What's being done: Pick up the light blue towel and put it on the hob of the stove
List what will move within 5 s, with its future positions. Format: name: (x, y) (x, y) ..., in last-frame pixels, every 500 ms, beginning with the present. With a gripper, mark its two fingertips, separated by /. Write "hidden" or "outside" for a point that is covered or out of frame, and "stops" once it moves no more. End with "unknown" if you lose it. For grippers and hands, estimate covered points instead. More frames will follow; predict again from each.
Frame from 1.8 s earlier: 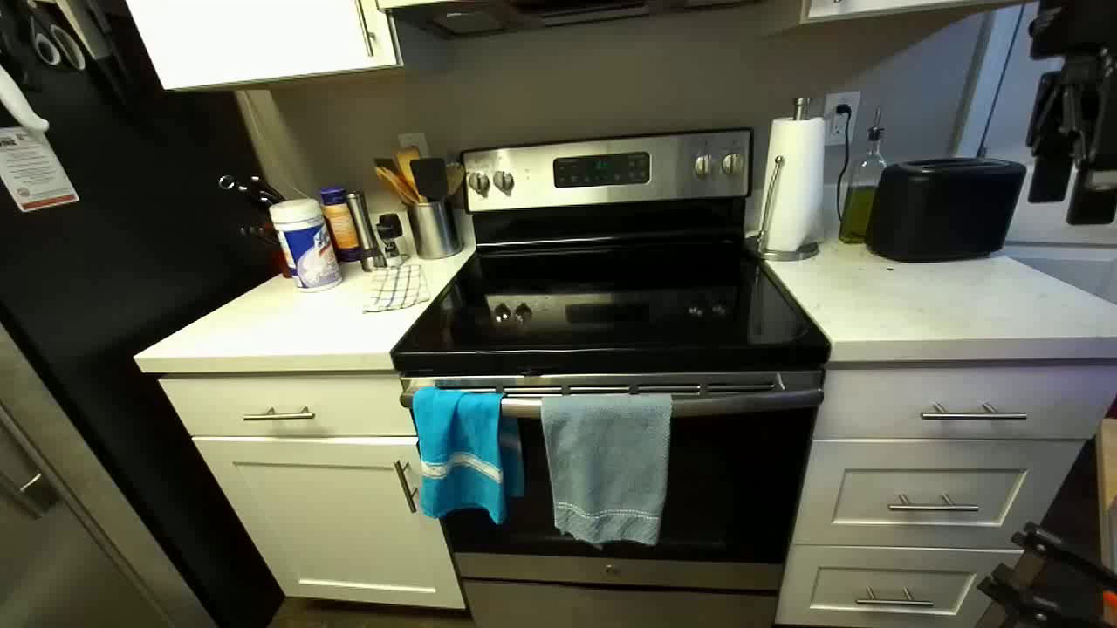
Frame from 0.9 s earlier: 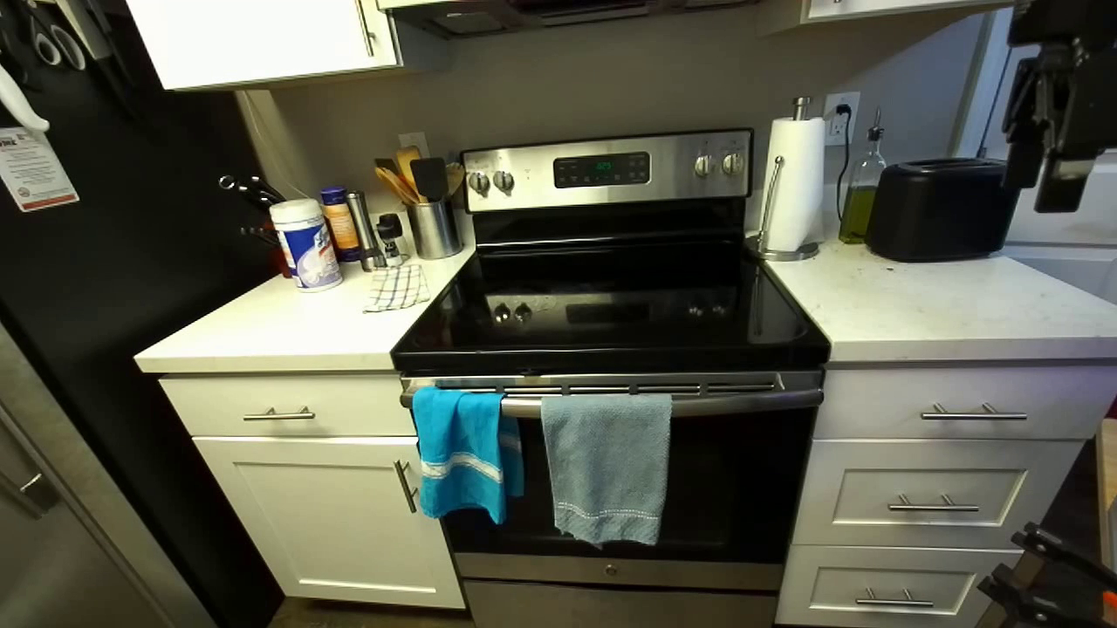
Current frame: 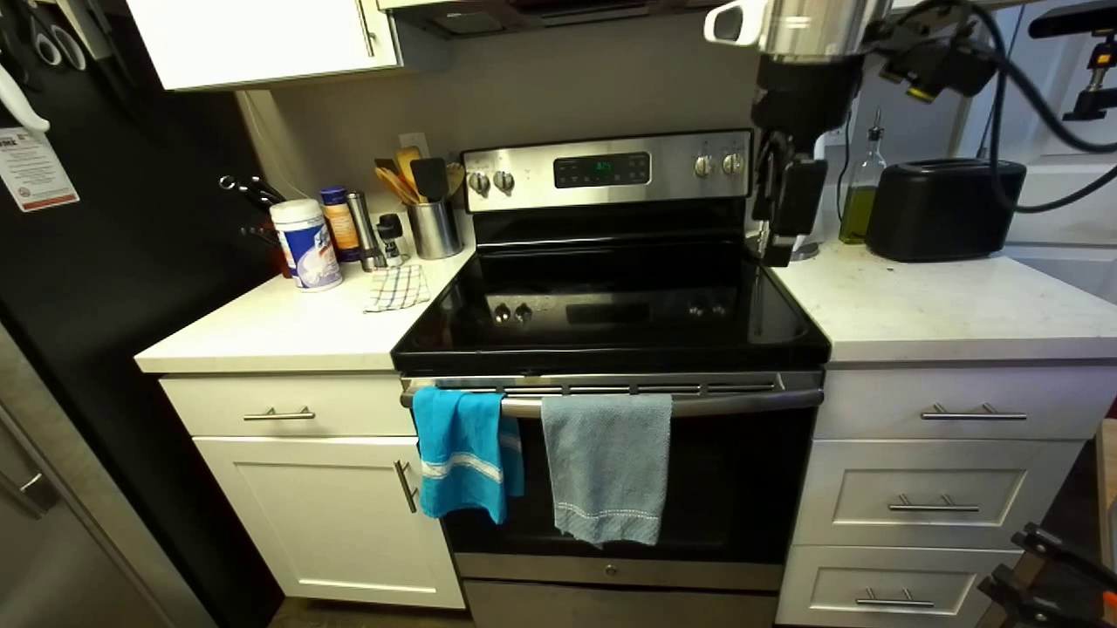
gripper: (763, 219)/(774, 261) (739, 278)/(748, 322) (731, 299)/(737, 341) (730, 300)/(735, 342) (677, 305)/(675, 348) (645, 335)/(642, 378) (628, 367)/(625, 410) (608, 363)/(604, 406) (604, 360)/(600, 403) (586, 361)/(581, 403) (578, 360)/(579, 401)

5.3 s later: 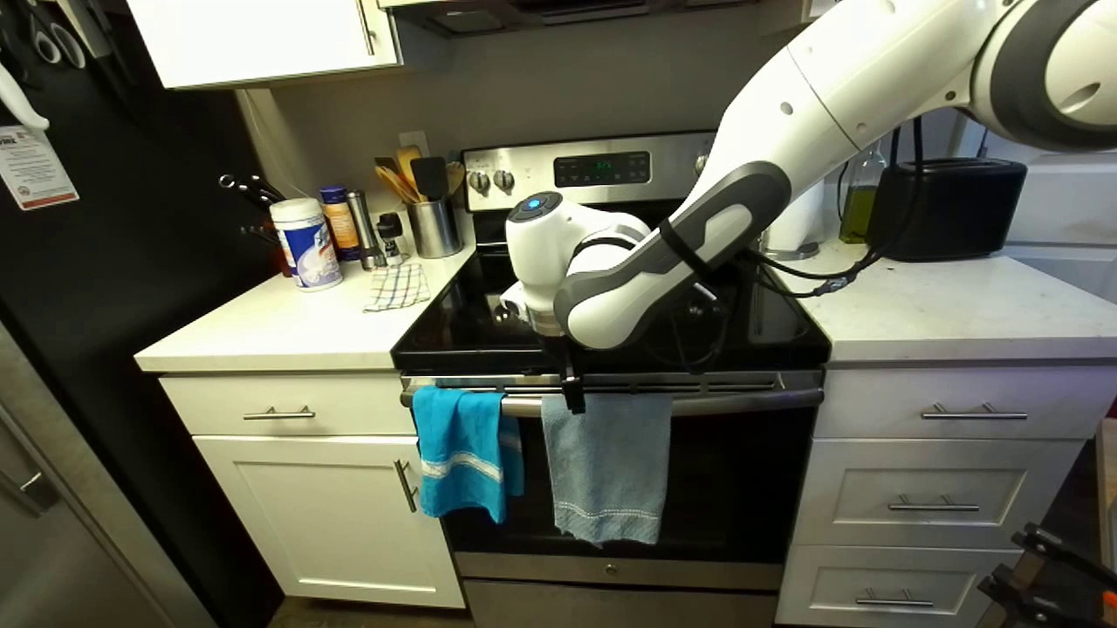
gripper: (573, 369)/(578, 408) (565, 369)/(574, 408) (551, 372)/(561, 413) (550, 387)/(561, 429) (572, 397)/(577, 437) (581, 398)/(576, 438) (573, 383)/(566, 424) (579, 384)/(572, 426) (593, 396)/(586, 440) (624, 392)/(617, 438) (630, 381)/(626, 426)

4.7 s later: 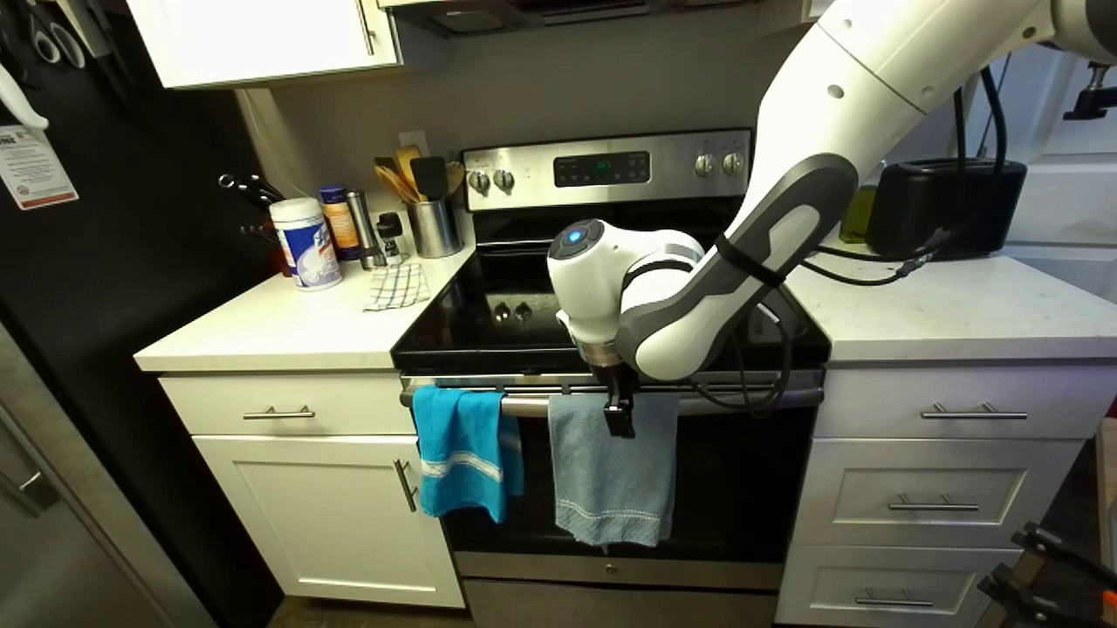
gripper: (634, 388)/(628, 433) (625, 376)/(621, 421) (608, 375)/(602, 420) (595, 386)/(590, 429) (594, 392)/(589, 435) (594, 398)/(591, 422) (594, 389)/(589, 426) (589, 379)/(583, 422) (591, 392)/(587, 419) (588, 396)/(587, 405) (596, 386)/(595, 390)

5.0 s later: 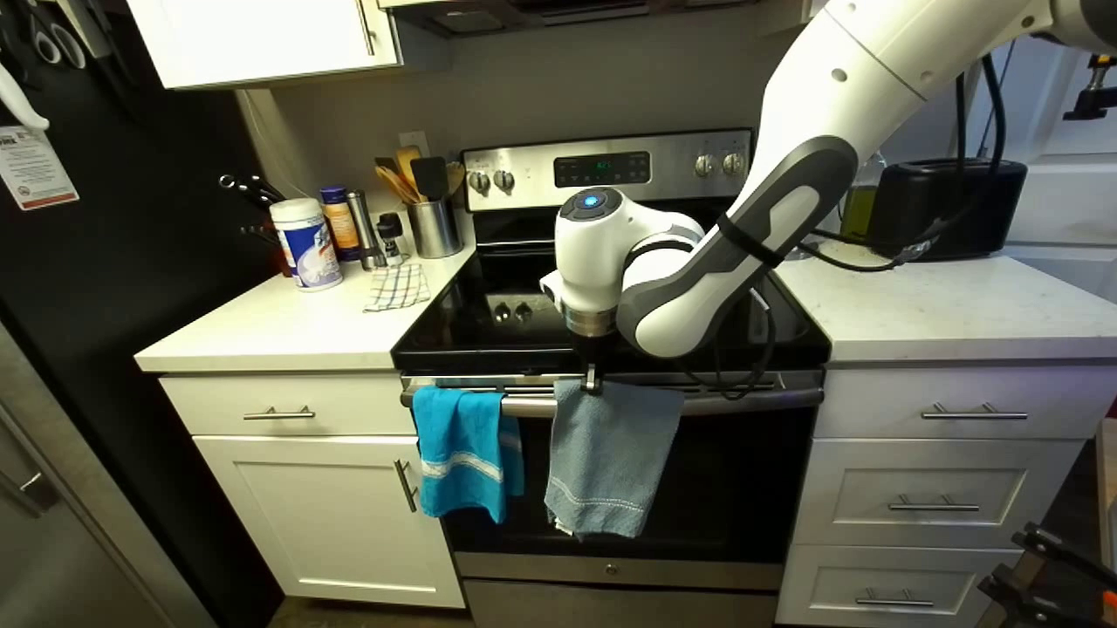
light blue towel: (611, 457) (620, 423) (622, 390) (629, 356) (636, 333) (636, 316) (638, 309) (642, 310) stops
gripper: (596, 386)/(595, 390) (620, 339)/(620, 342) (619, 308)/(617, 311) (628, 265)/(627, 269) (634, 243)/(633, 246) (632, 232)/(631, 235) (633, 222)/(632, 225) (639, 220)/(638, 223) (659, 217)/(656, 228) (654, 217)/(647, 242) (623, 227)/(615, 257)

